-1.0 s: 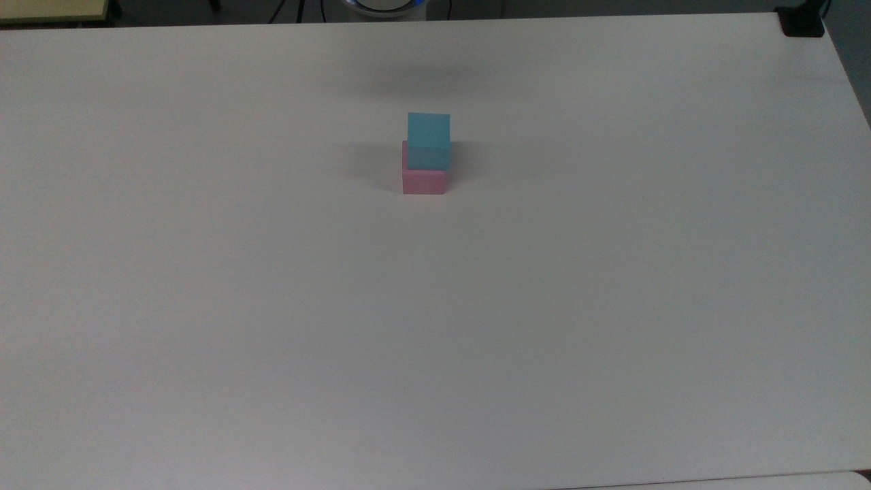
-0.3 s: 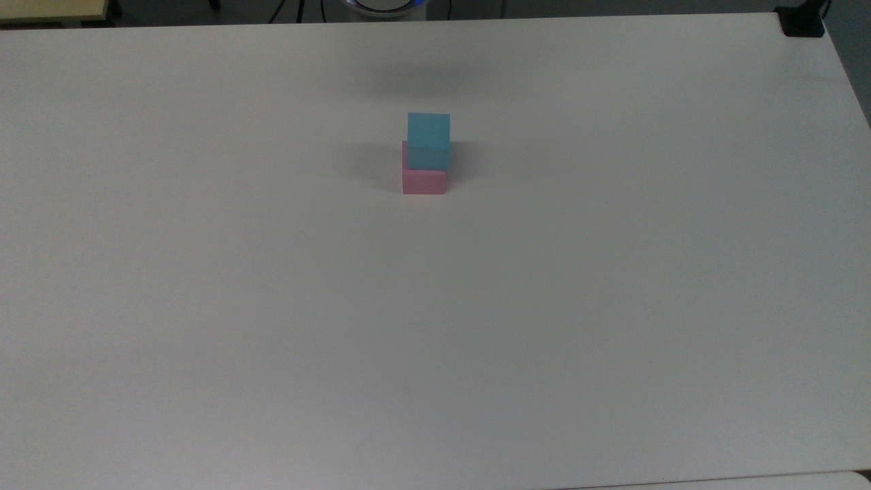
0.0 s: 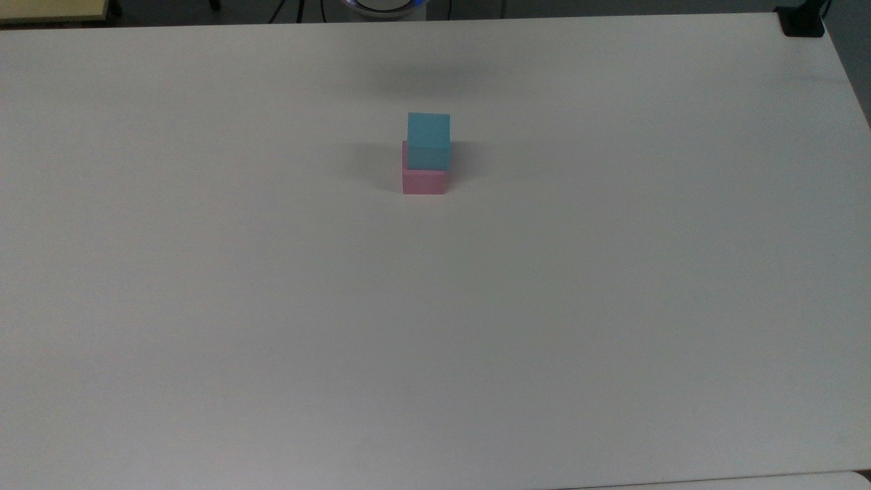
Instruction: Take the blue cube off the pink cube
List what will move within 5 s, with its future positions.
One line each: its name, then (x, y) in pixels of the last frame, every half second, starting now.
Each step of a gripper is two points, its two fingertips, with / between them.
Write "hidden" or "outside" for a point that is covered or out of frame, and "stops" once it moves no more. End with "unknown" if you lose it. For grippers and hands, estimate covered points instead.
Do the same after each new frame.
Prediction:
blue cube: (429, 142) (429, 142) (429, 142) (429, 142) (429, 142) (429, 142) (429, 142) (431, 141) (461, 137) (513, 141) (517, 159)
gripper: outside outside outside (305, 14)/(377, 1) (388, 105)/(452, 98) (392, 124)/(455, 122) (396, 133)/(456, 135) (406, 141)/(447, 145) (442, 134)/(480, 138) (496, 137)/(532, 142) (498, 154)/(546, 162)

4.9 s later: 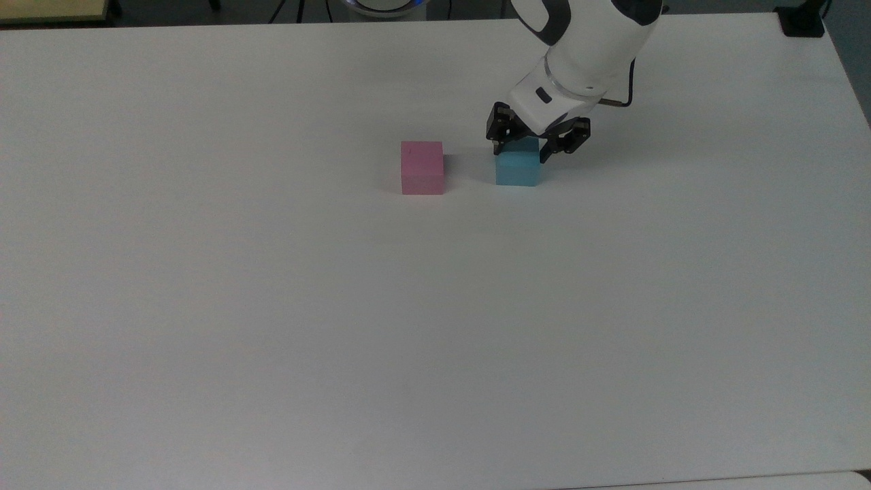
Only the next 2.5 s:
gripper: (500, 154)/(539, 161) (495, 149)/(550, 160) (430, 57)/(494, 82) outside outside outside/(324, 6)

